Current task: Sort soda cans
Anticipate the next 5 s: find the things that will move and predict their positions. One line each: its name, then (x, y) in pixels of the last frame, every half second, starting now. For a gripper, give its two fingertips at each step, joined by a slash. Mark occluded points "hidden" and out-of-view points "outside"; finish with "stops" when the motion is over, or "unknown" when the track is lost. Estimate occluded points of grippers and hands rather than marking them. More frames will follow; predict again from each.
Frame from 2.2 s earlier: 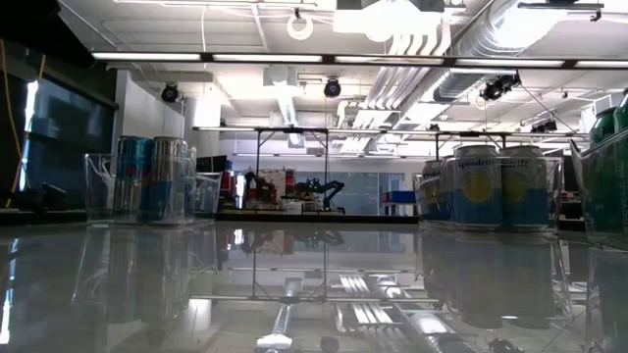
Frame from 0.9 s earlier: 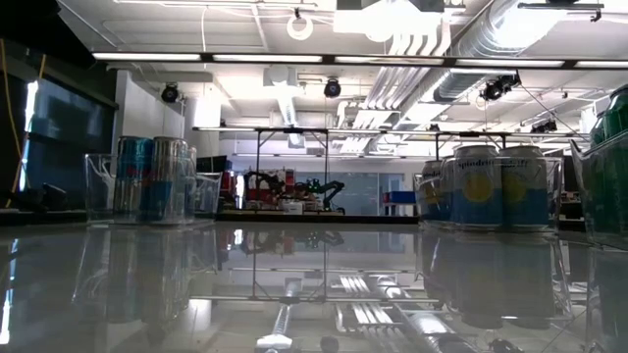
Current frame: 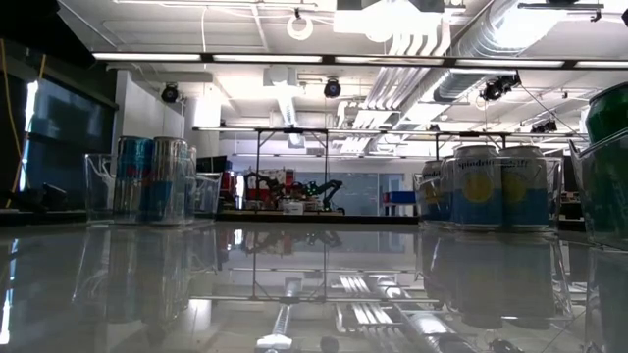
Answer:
green soda can: (610, 159) (612, 160) (617, 163) (621, 165) (622, 165) (619, 163) (621, 165) (621, 165) (621, 165) hidden hidden
robot's left gripper: (90, 59)/(49, 10) (90, 59)/(49, 10) (90, 59)/(49, 10) (90, 59)/(49, 10) (90, 59)/(49, 10) (91, 59)/(49, 12) (109, 43)/outside (152, 17)/outside (194, 7)/outside (196, 9)/outside (196, 9)/outside

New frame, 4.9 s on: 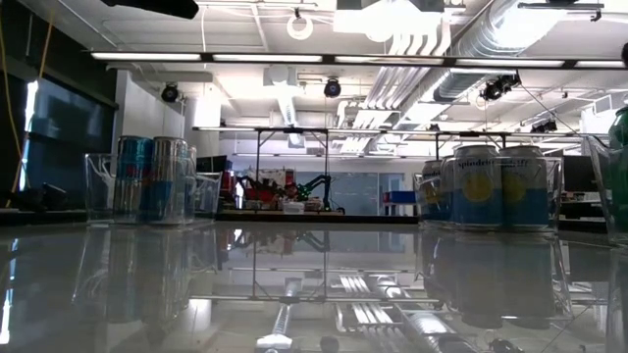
clear plastic bin with green cans: (613, 188) (617, 186) (620, 181) (622, 173) stops
robot's left gripper: (196, 9)/outside (196, 9)/outside (196, 9)/outside (197, 8)/outside (197, 8)/outside (197, 8)/outside (246, 21)/outside (287, 23)/outside (292, 29)/outside stops

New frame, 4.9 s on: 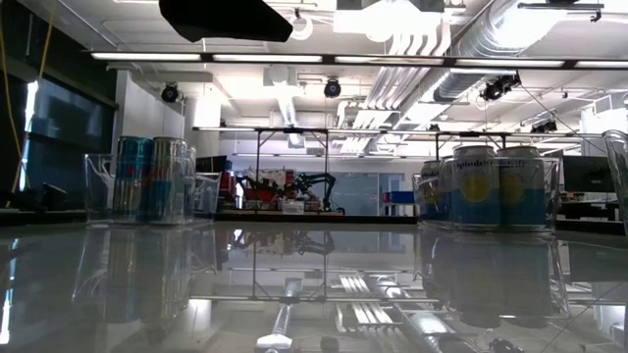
robot's left gripper: (290, 32)/outside (290, 31)/outside (291, 29)/outside (293, 26)/outside (295, 23)/outside stops

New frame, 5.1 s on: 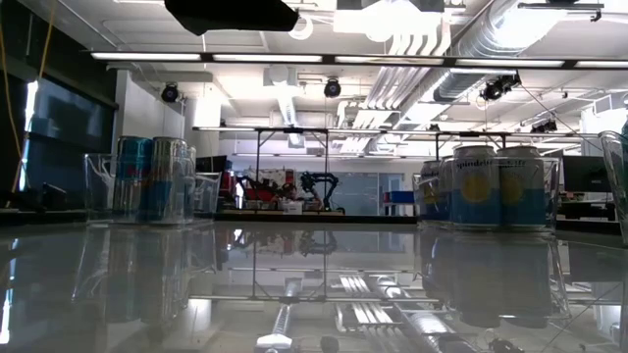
robot's left gripper: (295, 21)/outside (295, 20)/outside (295, 20)/outside (295, 20)/outside (295, 20)/outside (299, 22)/outside (551, 126)/(617, 82) outside outside outside (349, 46)/(349, 41)

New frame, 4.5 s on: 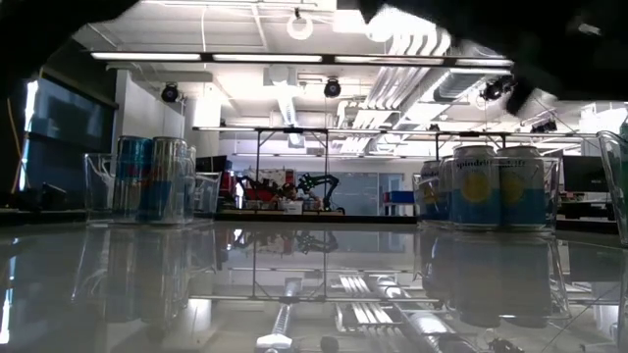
robot's left gripper: outside (349, 46)/(349, 41) outside outside outside (151, 21)/(151, 21) (144, 34)/(144, 34) (154, 57)/(154, 57) (155, 64)/(155, 64) stops
robot's right gripper: outside outside outside (341, 19)/(337, 33) outside/(415, 2) (475, 8)/(467, 20) (507, 19)/(496, 32) (530, 2)/(516, 16) (536, 35)/(522, 47) (528, 100)/(517, 109) (531, 87)/(519, 96)

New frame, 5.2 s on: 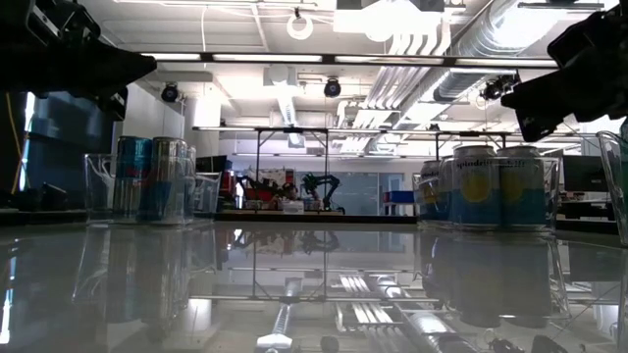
robot's left gripper: (155, 65)/(155, 65) (155, 67)/(155, 67) (153, 66)/(153, 66) (163, 79)/(163, 79) (163, 80)/(163, 80) (161, 77)/(161, 77) (165, 82)/(165, 82) (154, 81)/(154, 81) stops
robot's right gripper: (512, 91)/(503, 99) (508, 96)/(500, 103) (520, 63)/(510, 71) (531, 61)/(519, 70) (531, 63)/(519, 72) stops

